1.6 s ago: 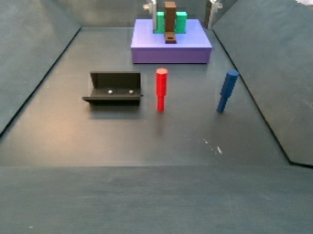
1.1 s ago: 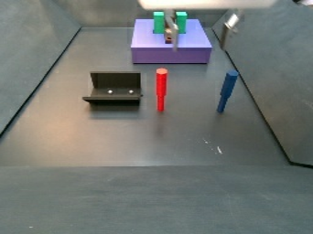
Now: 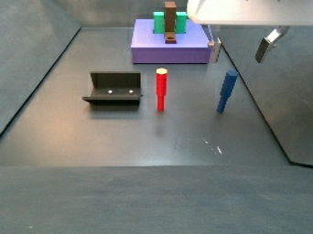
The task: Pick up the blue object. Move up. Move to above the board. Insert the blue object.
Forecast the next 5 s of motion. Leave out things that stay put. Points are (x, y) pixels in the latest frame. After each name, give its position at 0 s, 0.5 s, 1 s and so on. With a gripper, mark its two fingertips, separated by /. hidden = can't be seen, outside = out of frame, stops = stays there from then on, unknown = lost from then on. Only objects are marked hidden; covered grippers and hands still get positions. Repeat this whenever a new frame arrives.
blue peg: (227, 91) (227, 91) (227, 91) (227, 91) (227, 91) (234, 91) (230, 88) (227, 87) (228, 78) (240, 41) (246, 2)
gripper: (213, 60)/(255, 60) (212, 72)/(253, 72) (211, 81)/(251, 80) (211, 89)/(251, 86) (213, 90)/(252, 87) (223, 89)/(241, 87) (218, 85)/(236, 83) (216, 84)/(234, 83) (213, 82)/(231, 80) (226, 38)/(246, 37) outside

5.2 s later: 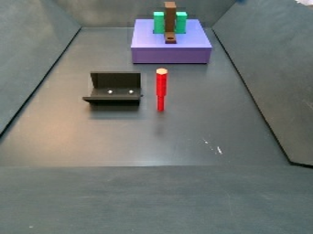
blue peg: (242, 0) hidden hidden hidden hidden hidden hidden (174, 1) (170, 1) (168, 2) (167, 2)

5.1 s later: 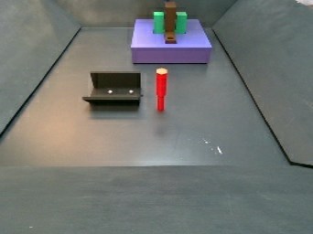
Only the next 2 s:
gripper: outside outside outside (160, 6)/(171, 5) (161, 15)/(172, 14)

